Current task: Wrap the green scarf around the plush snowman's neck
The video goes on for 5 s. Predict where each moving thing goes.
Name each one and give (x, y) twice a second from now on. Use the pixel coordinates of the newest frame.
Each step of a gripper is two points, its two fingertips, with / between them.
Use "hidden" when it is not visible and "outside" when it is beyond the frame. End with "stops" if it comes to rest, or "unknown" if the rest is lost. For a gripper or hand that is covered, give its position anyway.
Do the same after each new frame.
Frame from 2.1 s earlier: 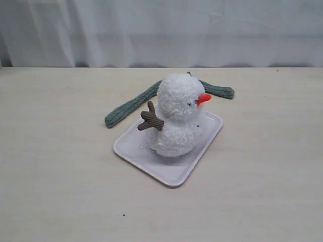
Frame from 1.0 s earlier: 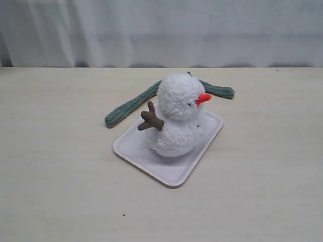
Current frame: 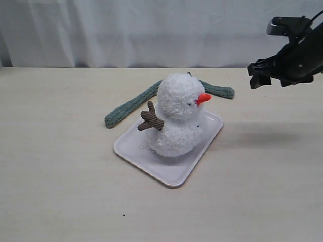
green scarf: (159, 92) (159, 92) (159, 92) (159, 91) (161, 90) (173, 85) (177, 57) (187, 32) (221, 47) (225, 88) (171, 99)
robot's right gripper: (251, 85)/(280, 84) (231, 90)/(250, 77) (220, 97)/(232, 79) (223, 93)/(228, 85) (226, 85)/(227, 84) (238, 50)/(239, 49) outside outside outside outside (184, 7)/(186, 5)

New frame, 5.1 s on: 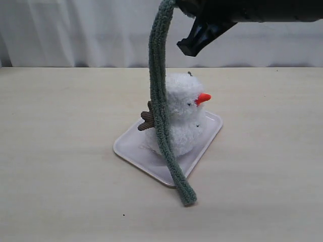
green scarf: (160, 101) (164, 91) (165, 88) (163, 99) (165, 105) (167, 110) (166, 111) (166, 113) (166, 113) (164, 113) (153, 111)
white plush snowman: (177, 117) (177, 117) (177, 117) (177, 117) (177, 117) (177, 117) (177, 117) (177, 117) (177, 117) (176, 117) (167, 115)
robot's right gripper: (180, 3)/(182, 1) outside outside (194, 20)/(196, 20) (213, 72)/(214, 71) (211, 97)/(213, 96) (211, 108)/(212, 107) (211, 109)/(225, 97) (194, 88)/(210, 74) (180, 99)/(201, 82) (169, 102)/(185, 93)

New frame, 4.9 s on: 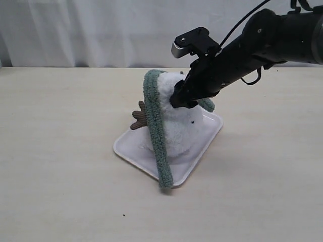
green scarf: (158, 113) (146, 106) (142, 100) (140, 100) (141, 100) (141, 100) (141, 100) (141, 101) (140, 105) (140, 109) (139, 109)
white plush snowman: (171, 116) (160, 110) (157, 105) (156, 104) (156, 104) (156, 104) (156, 105) (157, 105) (158, 113) (158, 119) (158, 120)
white rectangular tray: (169, 143) (156, 136) (152, 131) (152, 131) (152, 131) (152, 131) (152, 131) (153, 131) (157, 139) (159, 144) (159, 145)
robot's right gripper: (171, 104)/(188, 93) (160, 94)/(176, 94) (160, 93)/(175, 97) (157, 103)/(180, 102) (189, 108)/(210, 97) (220, 118)/(221, 117) (206, 122)/(208, 122) (195, 129)/(197, 129) (186, 149)/(187, 148) (184, 159)/(185, 159) (205, 124)/(206, 124)

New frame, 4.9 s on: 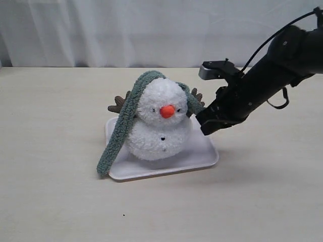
green scarf: (139, 108) (139, 109) (139, 109) (139, 109) (139, 111) (138, 117) (138, 121) (137, 121) (136, 122) (136, 120) (136, 119)
robot's right gripper: (201, 133)/(203, 132) (188, 117)/(189, 116) (180, 37)/(182, 35) (153, 49)/(155, 48) (136, 82)/(138, 81) (137, 99)/(139, 98) (135, 90)/(137, 89) (131, 101)/(133, 100) (131, 109)/(132, 108) (127, 108)/(128, 107) (141, 88)/(160, 75)

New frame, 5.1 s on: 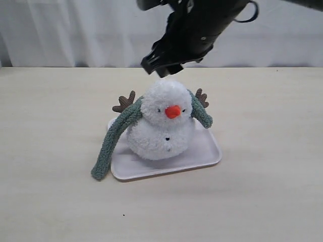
green scarf: (136, 118) (136, 118) (136, 118) (137, 117) (144, 111) (162, 103) (172, 98) (164, 107) (160, 115) (157, 123) (156, 125)
robot's right gripper: (158, 75)/(179, 62) (200, 105)/(219, 94) (191, 125)/(207, 114) (198, 118)/(200, 116) (219, 104)/(221, 102) (262, 91)/(264, 89) (274, 68)/(277, 66) (244, 123)/(246, 121) (205, 167)/(207, 166) (198, 174)/(202, 170) (193, 164)/(211, 146)

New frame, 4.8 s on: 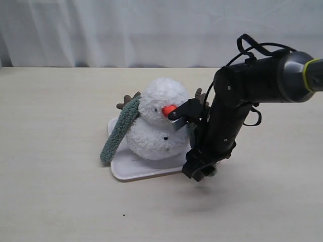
green scarf: (156, 125) (156, 126) (156, 126) (156, 126) (157, 125) (159, 122) (161, 122) (164, 124) (168, 126) (174, 127) (178, 129)
white plush snowman: (161, 120) (161, 120) (161, 120) (163, 120) (164, 119) (167, 115) (168, 114) (168, 115) stops
white rectangular tray: (162, 145) (162, 145) (162, 145) (162, 144) (163, 143) (165, 139) stops
robot's right gripper: (194, 179)/(210, 162) (186, 134)/(209, 118) (104, 165)/(134, 152) (88, 170)/(118, 161) (92, 159)/(120, 154) (99, 146)/(126, 144) (110, 142)/(117, 142) (107, 151)/(109, 150) (145, 168)/(147, 166) (171, 156)/(172, 154) (184, 159)/(185, 156)

